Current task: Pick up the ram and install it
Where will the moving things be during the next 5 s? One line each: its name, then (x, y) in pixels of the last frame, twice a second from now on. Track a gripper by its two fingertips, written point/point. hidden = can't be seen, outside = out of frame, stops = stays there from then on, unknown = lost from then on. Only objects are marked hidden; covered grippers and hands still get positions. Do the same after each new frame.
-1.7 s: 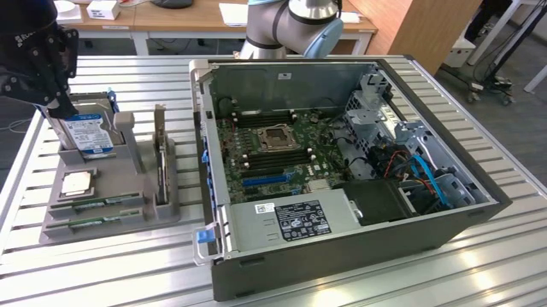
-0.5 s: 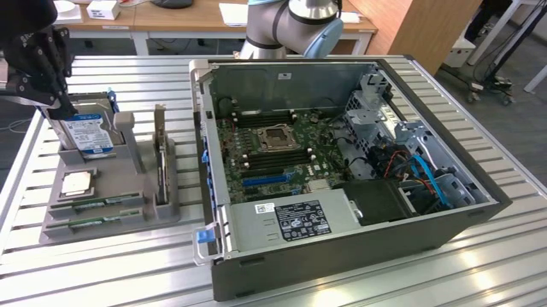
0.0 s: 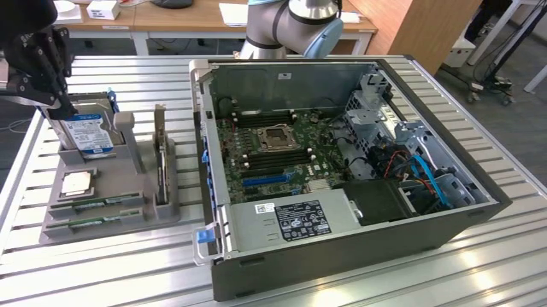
black two-finger gripper: (62, 118)/(70, 112) (62, 118)/(70, 112) (62, 118)/(70, 112) (62, 118)/(70, 112) (60, 120)/(70, 110) (59, 123)/(71, 109) (59, 126)/(72, 110) (62, 130)/(74, 114) (64, 134)/(75, 118) (66, 138)/(77, 122) (69, 142)/(79, 126)

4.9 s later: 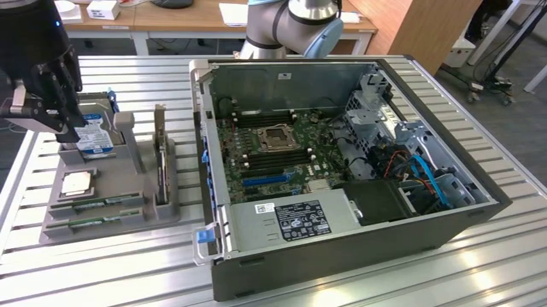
black two-finger gripper: (68, 142)/(79, 125) (71, 146)/(81, 130) (73, 150)/(83, 134) (76, 154)/(86, 138) (79, 160)/(88, 143) (82, 165)/(90, 149) (81, 169)/(89, 152) (79, 173)/(88, 156) (79, 176)/(87, 159) (80, 178)/(88, 161) (80, 180)/(89, 163)

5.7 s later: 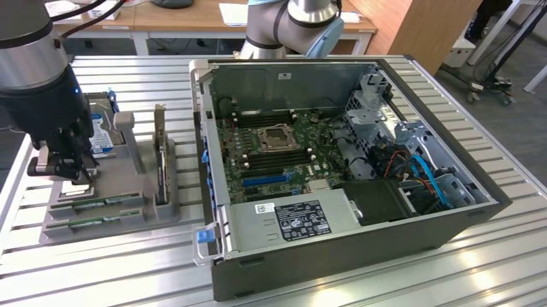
black two-finger gripper: (81, 183)/(90, 166) (83, 186)/(91, 169) (85, 188)/(93, 171) (85, 190)/(93, 173) (85, 191)/(92, 174) (84, 193)/(92, 176) (84, 195)/(92, 178) (86, 197)/(93, 180) (87, 199)/(94, 182) stops

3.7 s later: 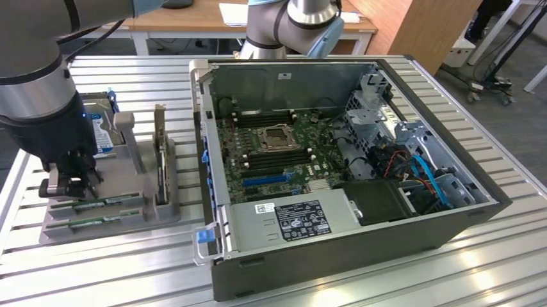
black two-finger gripper: (86, 198)/(94, 181) (87, 199)/(94, 182) (87, 201)/(95, 184) (88, 202)/(95, 185) (88, 204)/(96, 186) (89, 206)/(97, 188) (90, 208)/(98, 191) (92, 210)/(99, 193) (93, 212)/(100, 195) stops

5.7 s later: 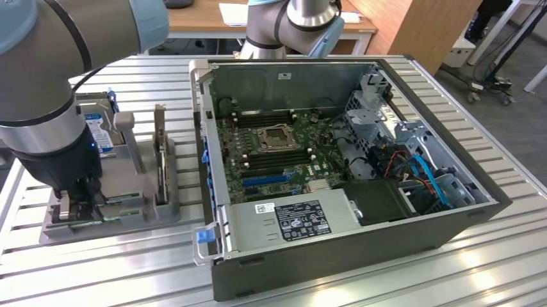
black two-finger gripper: (94, 219)/(101, 202) (96, 221)/(102, 204) (97, 222)/(103, 205) (97, 222)/(103, 205) (100, 222)/(106, 205) (103, 222)/(108, 205) (104, 222)/(109, 205) (106, 223)/(111, 206) stops

